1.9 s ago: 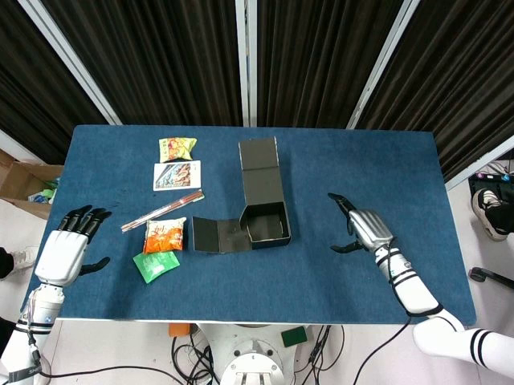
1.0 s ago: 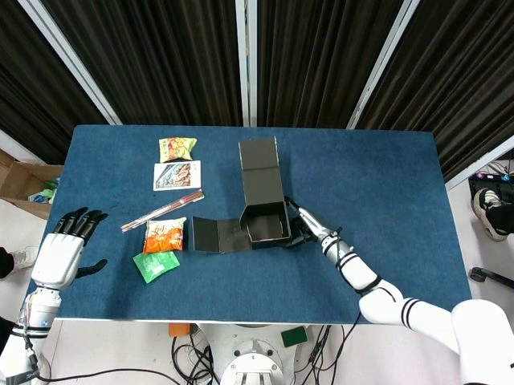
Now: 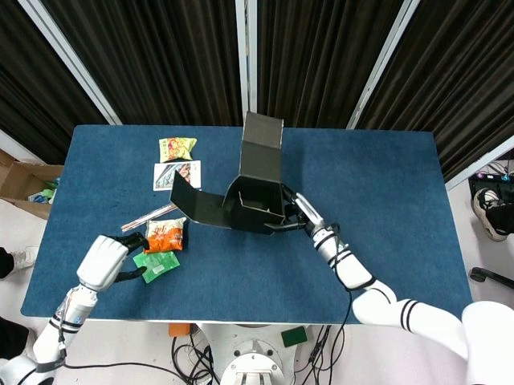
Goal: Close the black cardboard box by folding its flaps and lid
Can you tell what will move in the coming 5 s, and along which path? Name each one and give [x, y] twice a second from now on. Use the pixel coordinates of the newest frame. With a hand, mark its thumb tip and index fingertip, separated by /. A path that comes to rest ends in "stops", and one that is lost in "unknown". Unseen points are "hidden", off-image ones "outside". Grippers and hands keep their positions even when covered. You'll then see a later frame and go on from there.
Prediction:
black cardboard box: [245, 187] [252, 201] [256, 205] [255, 204] [255, 202] [254, 204] [255, 206] [260, 207] [263, 208] [259, 204] [253, 198]
left robot hand: [146, 269]/[149, 243] [188, 250]/[191, 233] [220, 249]/[225, 228] [226, 245]/[233, 224] [234, 242]/[245, 224] [241, 246]/[252, 231] [248, 255]/[257, 241] [253, 259]/[261, 247] [254, 260]/[262, 249] [252, 256]/[261, 245] [244, 247]/[254, 238]
right robot hand: [264, 225]/[279, 185] [278, 242]/[289, 200] [272, 251]/[283, 205] [270, 253]/[279, 206] [268, 254]/[276, 207] [269, 254]/[275, 207] [271, 255]/[276, 209] [275, 257]/[280, 212] [277, 259]/[283, 214] [272, 257]/[278, 212] [268, 251]/[274, 205]

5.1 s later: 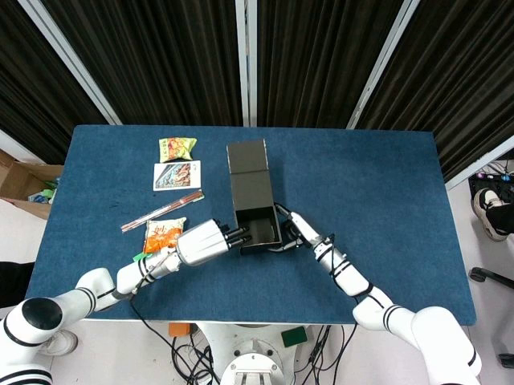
black cardboard box: [252, 197] [254, 195] [256, 196] [257, 197] [257, 197] [257, 197] [269, 200] [281, 201] [262, 239] [255, 235] [254, 234]
left robot hand: [241, 246]/[251, 237] [212, 250]/[228, 223] [203, 251]/[216, 204] [215, 249]/[221, 198] [229, 250]/[233, 201] [237, 249]/[238, 201] [249, 255]/[249, 209] [258, 261]/[259, 213] [244, 252]/[253, 206] [238, 248]/[244, 202] [232, 251]/[239, 201]
right robot hand: [268, 249]/[274, 203] [267, 253]/[273, 204] [289, 257]/[285, 205] [321, 255]/[318, 199] [328, 255]/[327, 199] [328, 255]/[327, 200] [315, 229]/[316, 184] [299, 197]/[300, 160] [252, 231]/[244, 175] [255, 242]/[242, 190] [257, 242]/[241, 194]

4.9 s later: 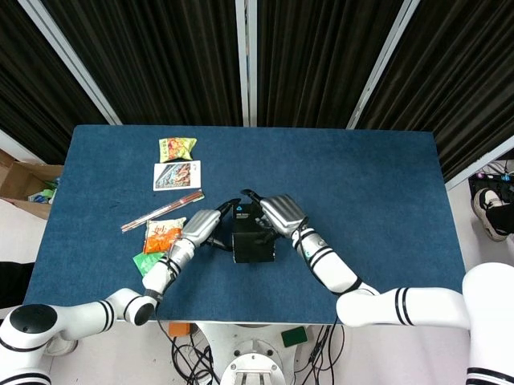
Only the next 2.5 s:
black cardboard box: [254, 233] [253, 235] [251, 226] [250, 222] [257, 221] [259, 221]
left robot hand: [234, 249]/[241, 200] [225, 255]/[229, 208] [213, 245]/[217, 195] [204, 238]/[206, 185] [148, 228]/[147, 174] [82, 256]/[79, 203]
right robot hand: [255, 241]/[241, 192] [262, 245]/[239, 202] [262, 238]/[248, 209] [262, 240]/[248, 213] [299, 218]/[288, 194] [396, 242]/[400, 199]

